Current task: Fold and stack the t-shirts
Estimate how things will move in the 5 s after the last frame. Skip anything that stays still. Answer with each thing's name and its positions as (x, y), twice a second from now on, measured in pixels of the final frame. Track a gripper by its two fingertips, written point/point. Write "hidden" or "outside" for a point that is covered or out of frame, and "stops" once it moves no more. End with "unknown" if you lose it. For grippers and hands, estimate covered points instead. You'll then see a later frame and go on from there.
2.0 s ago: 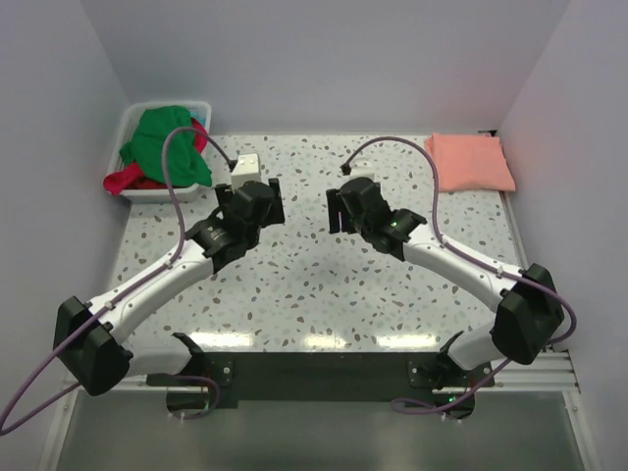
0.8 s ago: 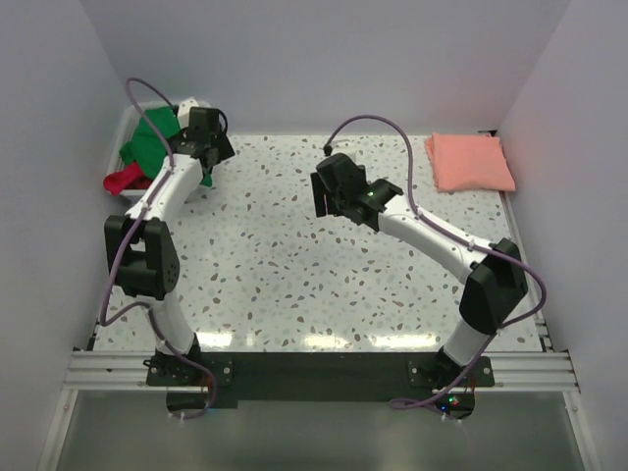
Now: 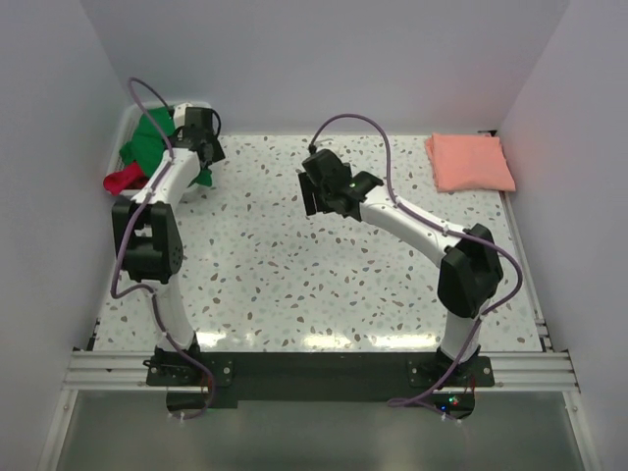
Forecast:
green t-shirt: (165, 147) (164, 147) (171, 142) (181, 136) (245, 134) (345, 179) (338, 230) (309, 250) stops
robot's left gripper: (185, 168)/(210, 158) (193, 166)/(200, 163) (191, 161)/(192, 161) (217, 113)/(218, 113) (284, 91)/(286, 92) (355, 104)/(356, 105) (248, 119)/(283, 117) (224, 201)/(261, 193) (225, 217)/(257, 207) (234, 219)/(263, 208) (232, 218)/(261, 207)
robot's right gripper: (313, 205)/(338, 199) (315, 205)/(340, 199) (315, 206)/(339, 201) (325, 198)/(349, 195) (400, 151)/(427, 160) (424, 159)/(452, 170) (420, 163)/(448, 173) (373, 189)/(400, 193) (362, 232)/(384, 235) (380, 239)/(396, 244) (378, 235)/(388, 240)

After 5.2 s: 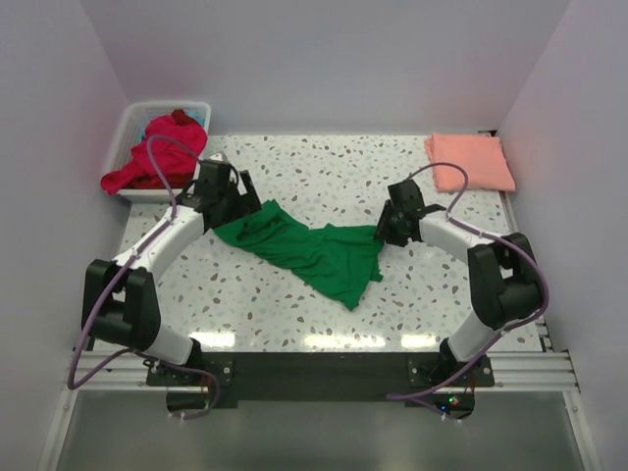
green t-shirt: (308, 250) (308, 250) (312, 248) (329, 239) (331, 241) (331, 241) (331, 241) (331, 241) (332, 237) (329, 223) (314, 187)
robot's left gripper: (231, 218)/(260, 206) (229, 216)/(258, 204) (228, 214)/(258, 202) (240, 214)/(263, 205) (267, 216)/(286, 210) (276, 220)/(288, 217) (275, 226)/(288, 223) (270, 229)/(280, 228) (267, 220)/(267, 220) (238, 156)/(238, 156) (174, 109)/(174, 109)
robot's right gripper: (376, 237)/(386, 241) (374, 242)/(378, 244) (387, 233)/(387, 233) (419, 197)/(419, 197) (419, 203)/(419, 203) (419, 207)/(419, 207) (418, 207)/(418, 207) (418, 209)/(418, 209) (419, 210)/(419, 210) (438, 182)/(438, 182) (465, 138)/(465, 138)

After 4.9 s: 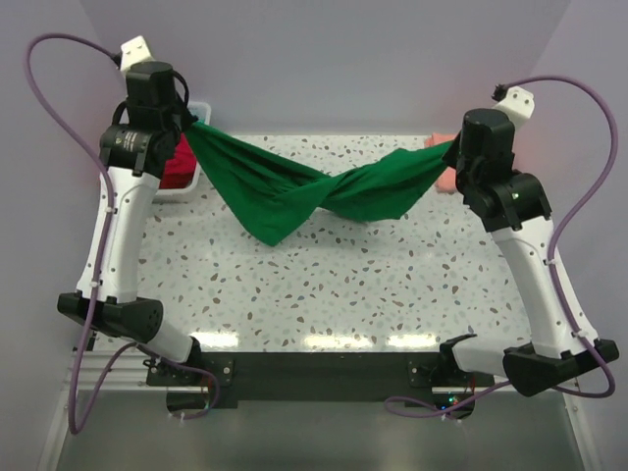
green t-shirt: (314, 184) (316, 200) (321, 217) (324, 221) stops
robot's left gripper: (180, 112)/(180, 112) (185, 119)/(185, 119) (232, 148)/(232, 148) (225, 156)/(252, 148) (226, 197)/(249, 188) (245, 258)/(266, 251) (261, 269)/(279, 263) (261, 272)/(277, 266) (266, 269)/(272, 267) (268, 268)/(268, 268) (263, 271)/(272, 269)
robot's right gripper: (462, 142)/(462, 142) (463, 146)/(463, 146) (439, 176)/(439, 176) (424, 181)/(424, 181) (419, 188)/(419, 188) (415, 205)/(415, 205) (415, 211)/(415, 211) stops

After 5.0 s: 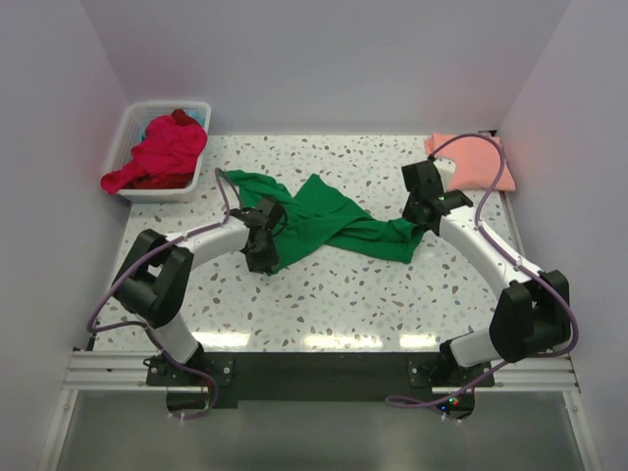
green t-shirt: (324, 222) (324, 222) (324, 222) (326, 220) (331, 209) (335, 187) (343, 173) (332, 160) (332, 150) (374, 124) (370, 163)
robot's left gripper: (263, 271)/(272, 269) (265, 271)/(275, 270) (272, 269)/(272, 269) (263, 257)/(263, 257) (250, 209)/(250, 209) (223, 156)/(223, 156) (195, 100)/(195, 100) (182, 67)/(182, 67) (208, 68)/(208, 68) (179, 99)/(179, 99) (171, 88)/(171, 88)
robot's right gripper: (417, 215)/(417, 215) (416, 215)/(416, 215) (417, 217)/(417, 217) (418, 214)/(418, 214) (436, 176)/(436, 176) (475, 119)/(475, 119) (505, 87)/(505, 87) (501, 51)/(501, 51) (466, 33)/(466, 33) (543, 13)/(543, 13) (572, 6)/(572, 6)

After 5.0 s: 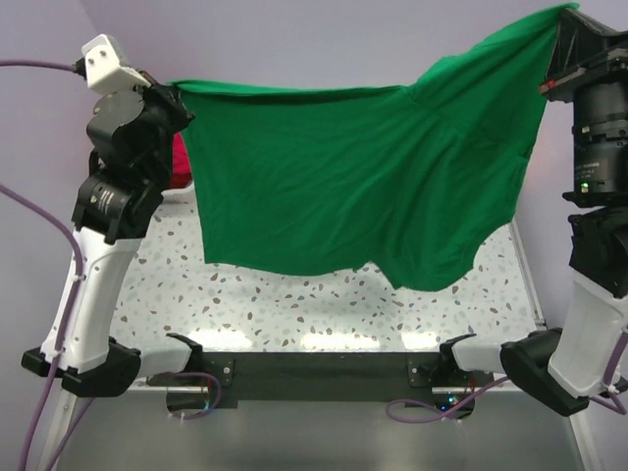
green t-shirt: (369, 167) (352, 167) (361, 118) (371, 156) (344, 227) (324, 245) (317, 239) stops
robot's left gripper: (173, 86)/(173, 86) (195, 70)/(195, 70) (181, 66)/(181, 66) (143, 63)/(143, 63) (214, 108)/(214, 108) (244, 170)/(244, 170) (220, 146)/(244, 136) (225, 144)/(251, 135) (240, 160)/(265, 151) (244, 174)/(268, 165) (234, 178)/(258, 168)
robot's right gripper: (567, 5)/(567, 5) (494, 7)/(494, 7) (533, 13)/(533, 13) (604, 43)/(604, 43) (477, 75)/(477, 75) (397, 135)/(397, 135) (381, 107)/(399, 110) (389, 121)/(408, 126) (394, 170)/(408, 175) (395, 186)/(402, 188) (408, 195)/(413, 198)

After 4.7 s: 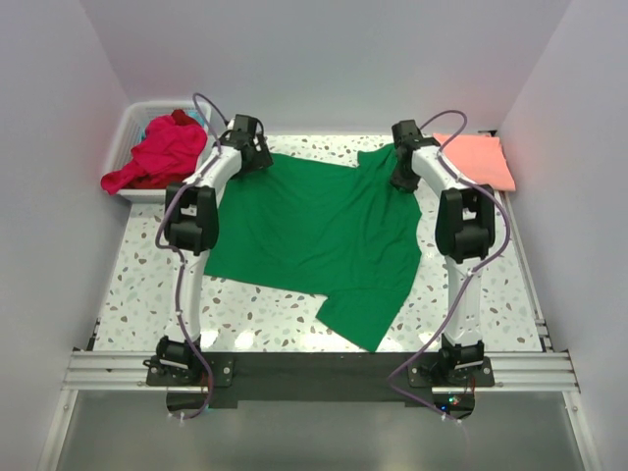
robot's left gripper: (241, 175)/(266, 166) (229, 179)/(254, 170) (226, 171)/(250, 160) (226, 172)/(251, 161) (209, 177)/(239, 168) (201, 232)/(232, 223) (201, 276)/(219, 267) (205, 277)/(215, 271) (205, 280)/(212, 275) (210, 275)/(210, 275) (208, 275)/(208, 275)
robot's right gripper: (401, 189)/(407, 191) (411, 195)/(416, 198) (421, 186)/(426, 189) (421, 178)/(428, 181) (423, 164)/(439, 169) (408, 221)/(422, 224) (405, 267)/(417, 269) (403, 277)/(412, 279) (402, 286)/(411, 287) (404, 291)/(413, 293) (394, 313)/(409, 315)

